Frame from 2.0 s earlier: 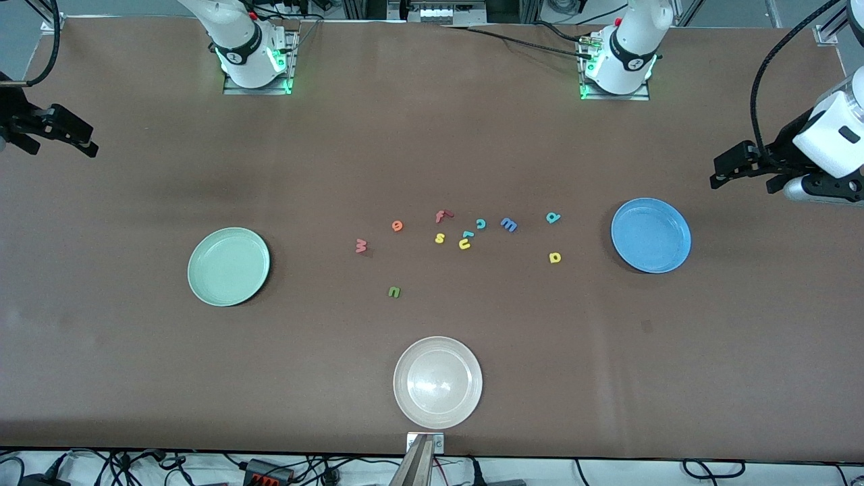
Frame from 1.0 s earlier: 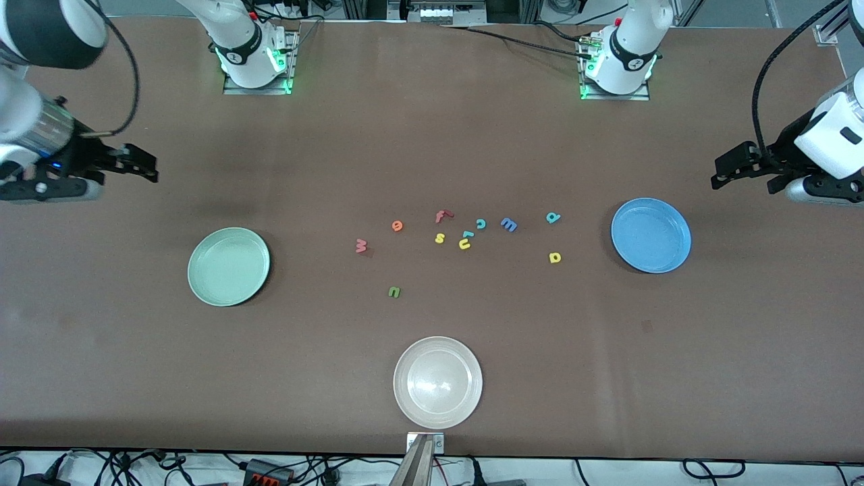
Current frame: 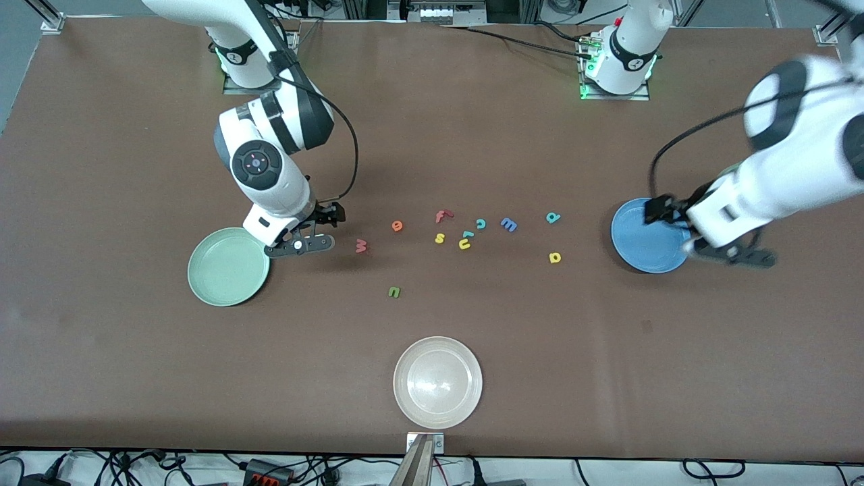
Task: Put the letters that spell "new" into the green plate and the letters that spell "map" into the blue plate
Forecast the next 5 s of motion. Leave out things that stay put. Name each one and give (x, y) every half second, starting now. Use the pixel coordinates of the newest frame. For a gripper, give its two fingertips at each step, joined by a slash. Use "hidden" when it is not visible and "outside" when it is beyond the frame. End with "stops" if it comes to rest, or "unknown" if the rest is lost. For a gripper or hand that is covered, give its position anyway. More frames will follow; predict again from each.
robot's left gripper: (647, 219)/(693, 227) (590, 264)/(631, 274) (580, 254)/(618, 265) (563, 246)/(595, 267) (558, 243)/(581, 270) (557, 252)/(570, 278) (552, 256)/(559, 271) (550, 257)/(555, 268) (544, 254)/(550, 266) (534, 250)/(546, 263) (537, 253)/(545, 261)
robot's right gripper: (293, 230)/(331, 224) (333, 234)/(362, 237) (342, 244)/(369, 246) (345, 245)/(369, 247) (347, 245)/(369, 246) (351, 245)/(366, 246) (351, 248)/(361, 249) (284, 270)/(294, 271) (213, 266)/(223, 266) stops

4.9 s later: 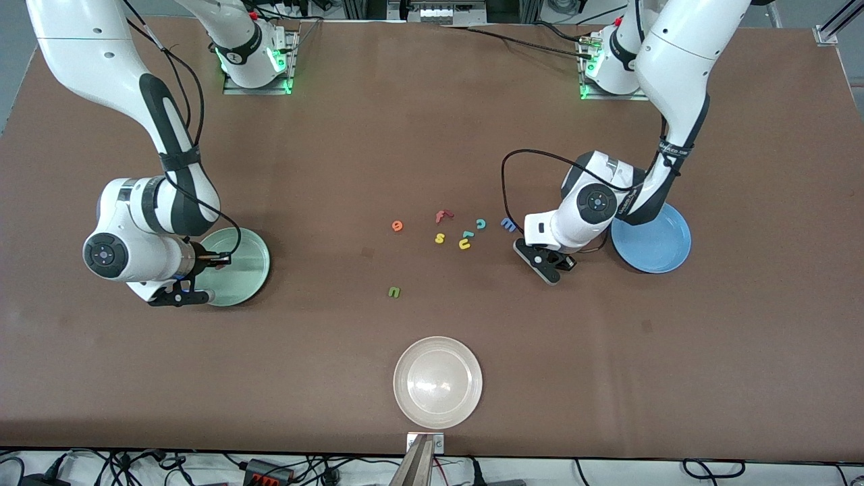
robot's left gripper: (535, 253)/(544, 261) (579, 255)/(588, 263) (639, 235)/(649, 242) (639, 217)/(660, 233) (587, 208)/(622, 218) (557, 207)/(590, 219) (552, 206)/(580, 226) (544, 208)/(571, 229) stops
robot's right gripper: (214, 261)/(224, 261) (222, 259)/(232, 259) (225, 268)/(258, 263) (303, 275)/(339, 265) (339, 280)/(375, 285) (367, 280)/(400, 290) (374, 286)/(399, 294) (379, 286)/(400, 292) stops

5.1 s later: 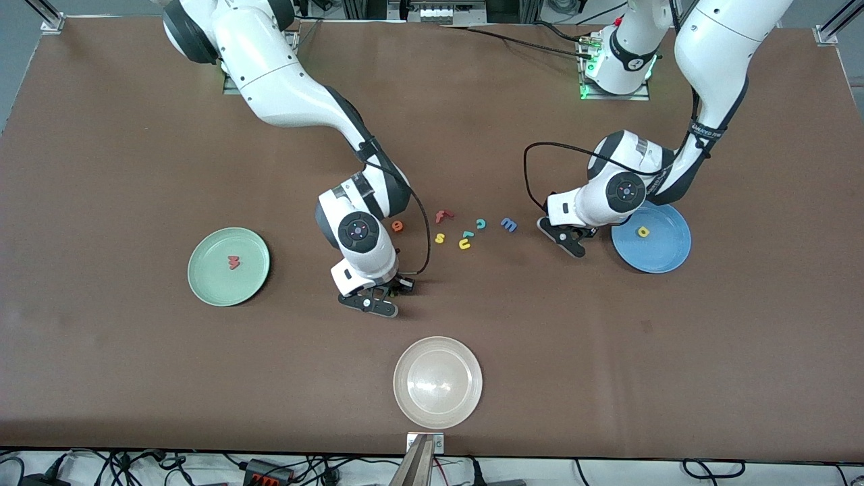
robot's left gripper: (549, 213)/(566, 227) (554, 217)/(563, 225) (573, 215)/(583, 223) (585, 219)/(595, 226) (584, 218)/(595, 226) (584, 219)/(594, 226) (584, 219)/(594, 226) (573, 223)/(588, 235) (542, 213)/(560, 225) (545, 214)/(561, 227) (550, 215)/(557, 221)
robot's right gripper: (385, 289)/(394, 292) (374, 283)/(384, 285) (296, 275)/(306, 276) (251, 254)/(262, 255) (238, 254)/(248, 254) (230, 261)/(258, 261) (305, 243)/(342, 236) (362, 230)/(396, 223) (370, 224)/(401, 220) (378, 224)/(403, 221) (381, 228)/(404, 225)

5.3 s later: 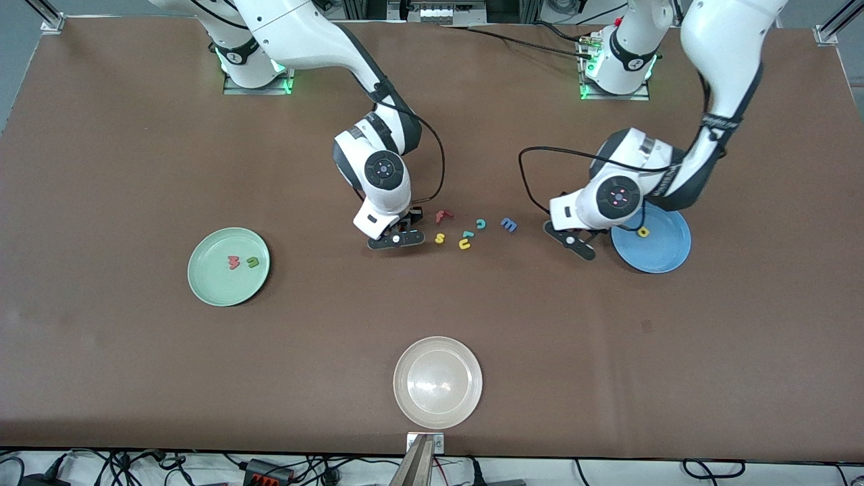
robot's left gripper: (572, 213)/(581, 219) (630, 224)/(639, 230) (622, 223)/(642, 236) (567, 217)/(600, 235) (530, 223)/(566, 225) (494, 224)/(523, 208) (497, 221)/(516, 210) (506, 215)/(512, 212) (511, 212)/(519, 208) stops
robot's right gripper: (390, 228)/(400, 227) (374, 238)/(385, 237) (275, 258)/(286, 257) (250, 250)/(261, 249) (237, 246)/(248, 245) (234, 245)/(245, 243) (233, 246)/(248, 244) (206, 261)/(244, 256) (155, 233)/(201, 228) (75, 234)/(129, 235) (42, 232)/(94, 238)

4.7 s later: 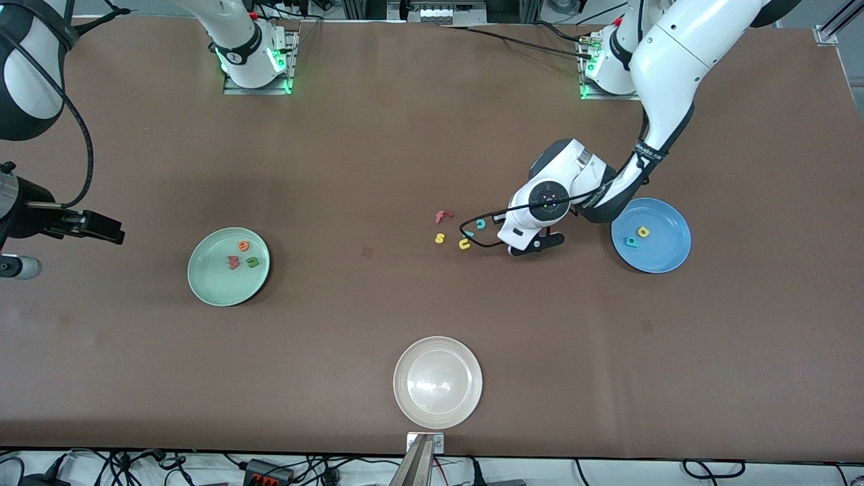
robot's left gripper: (506, 215)/(520, 211) (509, 216)/(523, 213) (534, 217)/(549, 214) (594, 234)/(609, 234) (597, 235)/(612, 236) (541, 227)/(563, 232) (513, 219)/(536, 226) (515, 222)/(524, 226) (568, 231)/(578, 236) (642, 236)/(651, 241) (638, 232)/(669, 249)
robot's right gripper: (66, 233)/(119, 238) (11, 220)/(68, 226) (14, 199)/(71, 203) (31, 177)/(86, 180) (46, 160)/(100, 163) (47, 158)/(100, 161) (51, 159)/(104, 162) (54, 162)/(107, 165) (63, 163)/(116, 164) stops

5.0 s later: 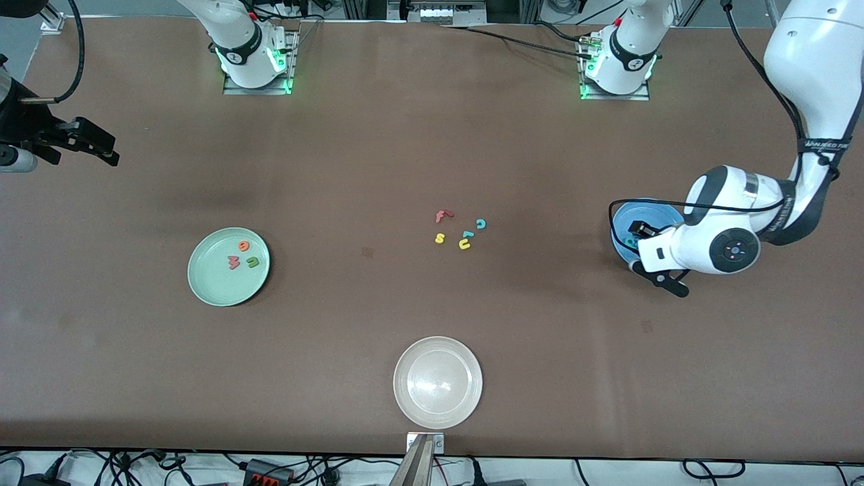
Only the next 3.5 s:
robot's left gripper: (637, 232)/(666, 248) (681, 231)/(726, 250) (707, 227)/(756, 239) (708, 212)/(761, 212) (708, 194)/(760, 192) (698, 191)/(749, 192) stops

